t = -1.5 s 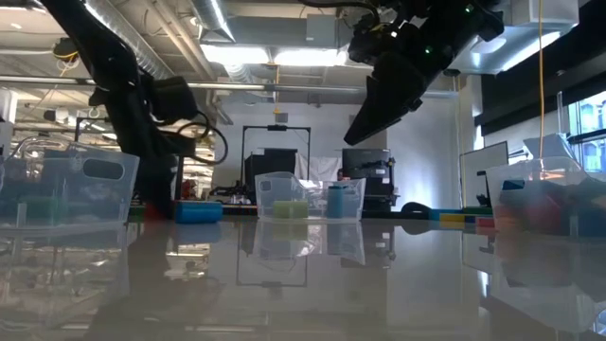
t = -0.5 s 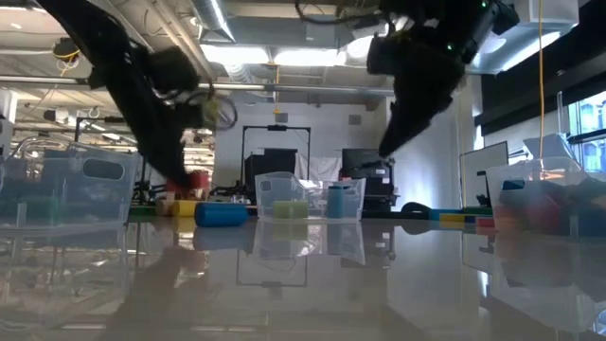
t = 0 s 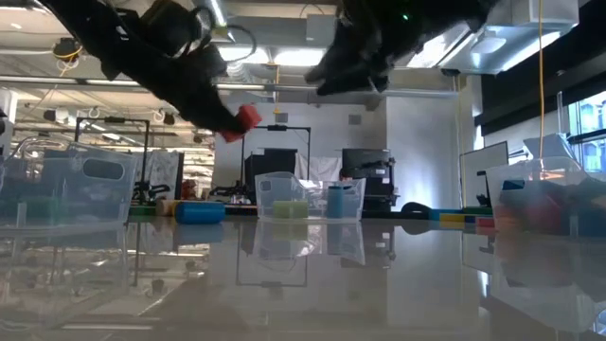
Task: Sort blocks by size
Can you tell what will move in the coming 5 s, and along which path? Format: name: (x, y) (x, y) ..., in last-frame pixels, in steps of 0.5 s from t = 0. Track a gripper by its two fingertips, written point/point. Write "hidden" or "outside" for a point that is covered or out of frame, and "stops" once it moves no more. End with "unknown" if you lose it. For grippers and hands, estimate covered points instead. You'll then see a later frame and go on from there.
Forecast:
red block: (241, 123) (250, 115) (260, 107) (266, 102) (265, 102) (297, 94) (368, 91) (501, 122) (551, 155) (581, 189) (581, 189)
blue cylinder block: (200, 212) (202, 213) (203, 213) (208, 213) (217, 214) (213, 213) (204, 212) (217, 214) stops
robot's left gripper: (245, 133)/(245, 131) (267, 115)/(268, 111) (270, 110)/(271, 105) (272, 109)/(273, 105) (273, 108)/(273, 104) (259, 103)/(257, 98) (241, 104)/(239, 99) stops
robot's right gripper: (306, 81)/(318, 94) (278, 85)/(293, 94) (274, 87)/(288, 91) (262, 95)/(276, 99) (262, 92)/(269, 94) (276, 80)/(283, 82) (361, 74)/(367, 79) (498, 119)/(507, 122) (562, 139)/(587, 143) (461, 122)/(493, 126) (462, 156)/(492, 153)

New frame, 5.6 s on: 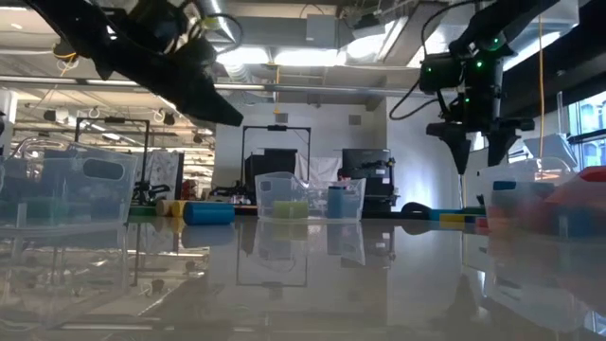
blue cylinder block: (208, 213) (217, 214) (211, 213) (209, 213) (209, 213) (207, 212) (238, 163) (288, 145) (298, 165) (304, 190) (312, 208)
robot's left gripper: (241, 122)/(242, 119) (245, 133)/(246, 131) (221, 165)/(222, 161) (220, 199)/(221, 195) (217, 218)/(219, 214) (217, 216)/(216, 216) (238, 179)/(235, 178) (300, 136)/(303, 135) (299, 175)/(303, 176) (293, 176)/(299, 176) (247, 121)/(254, 122)
robot's right gripper: (461, 173)/(489, 170) (445, 187)/(471, 186) (392, 162)/(410, 169) (390, 161)/(407, 165) (393, 163)/(410, 167) (393, 163)/(410, 166) (394, 163)/(410, 166) (405, 176)/(421, 175) (402, 175)/(418, 175) (409, 178)/(424, 177) (410, 178)/(425, 176)

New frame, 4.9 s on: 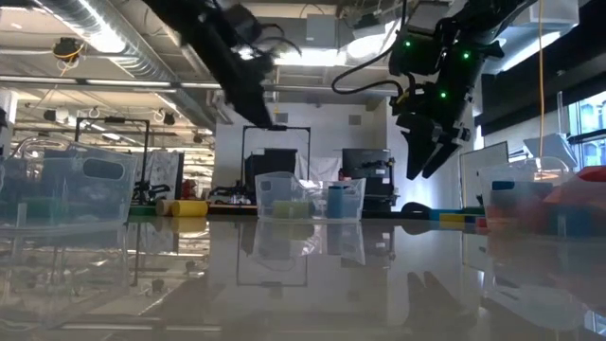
yellow cylinder block: (189, 208) (189, 208) (189, 208) (191, 209) (204, 204) (224, 179) (244, 154) (280, 146) (297, 163) (299, 201) (299, 209)
robot's left gripper: (262, 126)/(268, 126) (192, 147)/(202, 152) (183, 179)/(194, 181) (188, 202)/(198, 206) (192, 215)/(199, 218) (192, 204)/(196, 206) (226, 159)/(231, 160) (271, 150)/(276, 150) (288, 177)/(293, 178) (284, 175)/(291, 176) (234, 127)/(241, 130)

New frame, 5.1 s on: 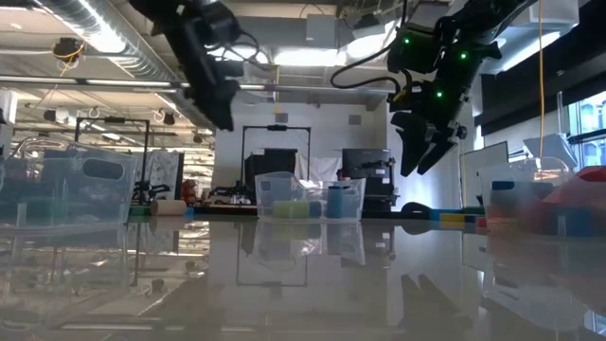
plain wooden cylinder block: (169, 207) (169, 207) (169, 207) (168, 207) (168, 207) (184, 191) (225, 169) (270, 148) (282, 161) (288, 199) (288, 199)
robot's left gripper: (222, 128)/(230, 130) (188, 163)/(197, 166) (175, 193)/(183, 198) (173, 208)/(180, 213) (175, 210)/(179, 213) (190, 195)/(194, 198) (239, 165)/(243, 168) (279, 143)/(284, 143) (292, 156)/(296, 157) (273, 143)/(277, 142) (227, 112)/(232, 109)
robot's right gripper: (403, 175)/(419, 173) (403, 175)/(419, 173) (403, 175)/(419, 173) (403, 175)/(419, 173) (403, 175)/(419, 173) (403, 175)/(419, 173) (402, 175)/(419, 174) (402, 174)/(418, 174) (391, 172)/(408, 172) (365, 154)/(383, 158) (333, 120)/(347, 129)

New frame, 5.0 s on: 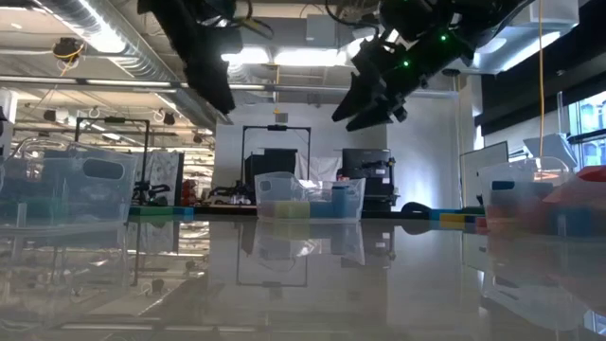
green block: (42, 209) (42, 209) (42, 209) (39, 209) (37, 209) hidden hidden hidden (45, 186) (135, 154) (224, 123)
clear plastic bin: (64, 188) (64, 188) (64, 188) (62, 187) (68, 181) (86, 159) (80, 151) (80, 164) (87, 184) stops
robot's left gripper: (227, 112)/(232, 109) (182, 129)/(184, 129) (136, 156)/(134, 158) (88, 177)/(77, 181) (60, 190)/(42, 192) (60, 203)/(43, 207) (53, 209)/(34, 213) (48, 211)/(37, 213) (68, 187)/(58, 190) (125, 154)/(120, 156) (232, 116)/(235, 117)
robot's right gripper: (333, 120)/(347, 129) (331, 135)/(344, 143) (317, 121)/(327, 130) (317, 127)/(327, 135) (317, 126)/(327, 134) (315, 133)/(327, 138) stops

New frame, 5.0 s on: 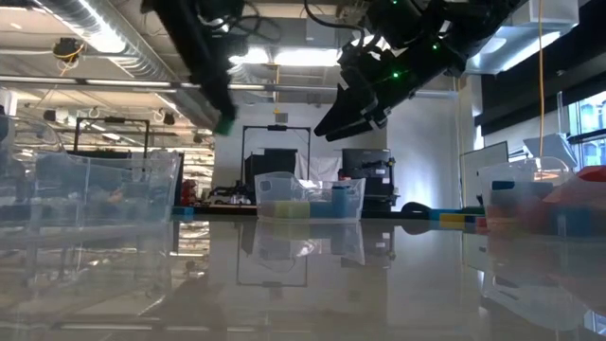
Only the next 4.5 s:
blue cylinder block: (321, 209) (321, 209) (321, 209) (305, 209) stops
yellow cylinder block: (299, 209) (299, 209) (299, 209) (281, 209) stops
green block: (224, 123) (289, 141) (283, 179) (275, 187) (272, 200) stops
robot's left gripper: (232, 116)/(235, 117) (292, 133)/(297, 133) (286, 177)/(291, 178) (275, 175)/(278, 178) (275, 163)/(282, 166) (263, 119)/(269, 119) (245, 137)/(250, 138) (248, 138)/(252, 139) stops
robot's right gripper: (316, 134)/(327, 139) (319, 138)/(330, 143) (319, 138)/(330, 143) (319, 138)/(330, 143) (320, 139)/(333, 142) (344, 139)/(360, 137) (409, 156)/(429, 153) (424, 135)/(443, 145) (507, 42)/(533, 80) outside

